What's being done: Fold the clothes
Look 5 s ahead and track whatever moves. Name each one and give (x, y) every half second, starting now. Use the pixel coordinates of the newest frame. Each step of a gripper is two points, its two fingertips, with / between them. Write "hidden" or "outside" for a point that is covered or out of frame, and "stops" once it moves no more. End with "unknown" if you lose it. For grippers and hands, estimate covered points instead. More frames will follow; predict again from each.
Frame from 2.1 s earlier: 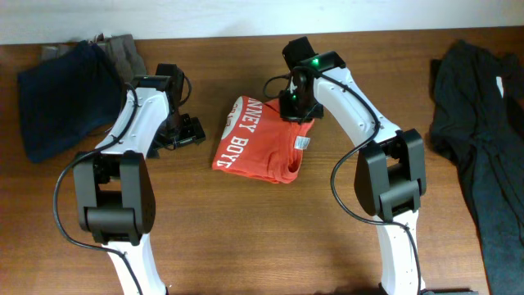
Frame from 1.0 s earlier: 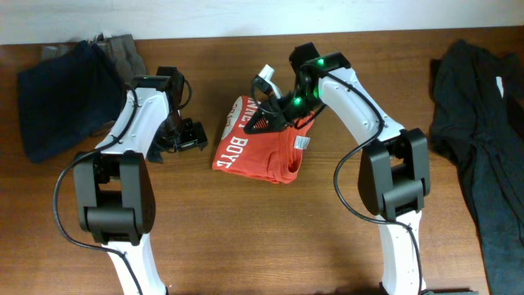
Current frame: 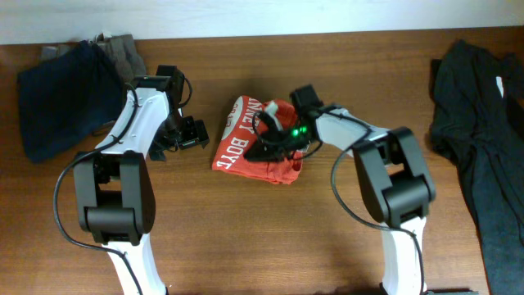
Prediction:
robot's left gripper: (167, 158)/(202, 145) (167, 157)/(202, 145) (167, 158)/(202, 146) (167, 157)/(202, 145) (167, 157)/(202, 145) (167, 157)/(202, 145) (167, 157)/(202, 145) (167, 157)/(202, 145) (209, 133)/(236, 132) (215, 124)/(240, 129) (227, 135)/(246, 136)
robot's right gripper: (244, 155)/(247, 158) (236, 109)/(242, 111) (242, 132)/(248, 136) (244, 121)/(253, 125) (244, 180)/(244, 180) (241, 140)/(248, 141) (253, 115)/(261, 116) (251, 120)/(264, 125) (330, 109)/(368, 117) (359, 129)/(405, 136) (359, 132)/(405, 139)

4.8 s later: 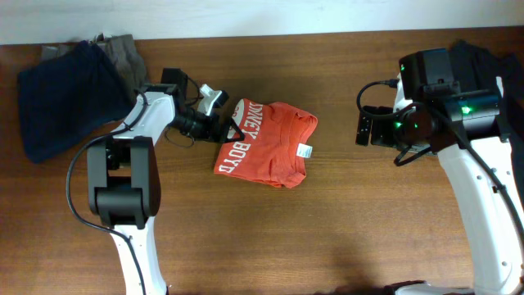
red printed t-shirt: (265, 143) (278, 146) (296, 149) (299, 150) (301, 150) (303, 151) (308, 152) (312, 154) (313, 155) (303, 131) (255, 91)
robot's left gripper: (222, 134)/(243, 136) (244, 141)/(259, 137) (262, 145)/(274, 141) (267, 146)/(283, 140) (270, 146)/(287, 139) (273, 146)/(291, 140) (283, 150)/(304, 146) (286, 150)/(303, 147) (298, 152)/(299, 152) (290, 133)/(292, 133) (233, 85)/(236, 85)
robot's right gripper: (359, 131)/(405, 138) (358, 132)/(404, 139) (357, 132)/(403, 139) (373, 144)/(396, 149) (366, 161)/(366, 161) (344, 158)/(344, 158) (343, 159)/(343, 159) (343, 159)/(343, 159) (343, 160)/(344, 160) (369, 169)/(370, 169) (372, 174)/(372, 174)

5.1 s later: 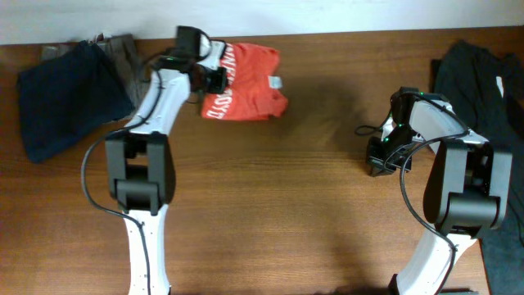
red printed t-shirt: (243, 83) (183, 63) (144, 49) (117, 50) (95, 67) (76, 81) (71, 84) stops
robot's left gripper: (220, 78)/(224, 78) (166, 56)/(170, 56) (117, 48)/(121, 47) (92, 48)/(96, 47) (65, 71)/(69, 69) (48, 91)/(56, 86) (32, 112)/(61, 88) outside (15, 57)/(15, 57) (36, 82)/(36, 82) (52, 40)/(52, 40)

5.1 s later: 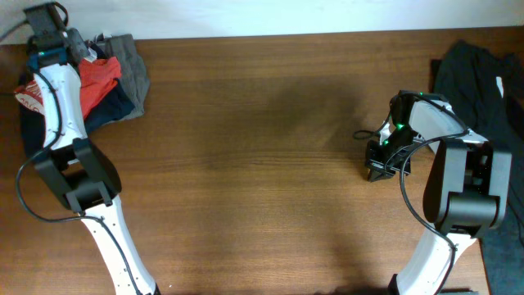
robot's left gripper: (62, 47)/(62, 47) (84, 67)/(84, 67) (53, 51)/(53, 51) (65, 92)/(65, 92) (65, 87)/(65, 87) (42, 39)/(42, 39) (87, 68)/(87, 68) (55, 27)/(55, 27) (34, 59)/(34, 59) (48, 73)/(48, 73) (10, 61)/(10, 61)

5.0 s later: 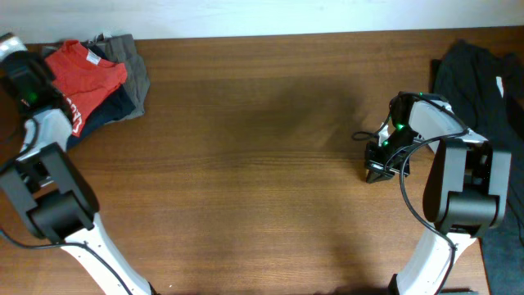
robot's left gripper: (10, 61)/(10, 61) (5, 88)/(5, 88) (11, 80)/(11, 80) (56, 57)/(56, 57) (65, 71)/(75, 67) (58, 37)/(106, 30) (131, 84)/(180, 92) (155, 160)/(201, 176) (164, 165)/(206, 179) stops
robot's right gripper: (368, 181)/(368, 181) (366, 181)/(367, 181) (366, 182)/(366, 182) (366, 182)/(366, 182) (366, 184)/(366, 184) (360, 181)/(360, 181) (367, 200)/(377, 199) (374, 227)/(417, 218) (403, 241)/(457, 243) (409, 239)/(464, 244) (416, 230)/(472, 236)

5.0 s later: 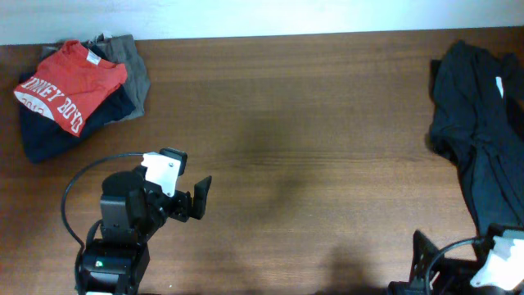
robot's left gripper: (166, 166)/(207, 179) (167, 166)/(207, 179) (167, 166)/(208, 179) (167, 166)/(208, 179) (167, 166)/(208, 179) (167, 171)/(208, 183) (164, 182)/(205, 193) (157, 186)/(198, 192) (141, 185)/(184, 188) (137, 189)/(180, 189) (137, 189)/(180, 189)
robot's right gripper: (416, 230)/(472, 236) (380, 188)/(426, 184) (366, 178)/(409, 172) (370, 178)/(412, 176) stops

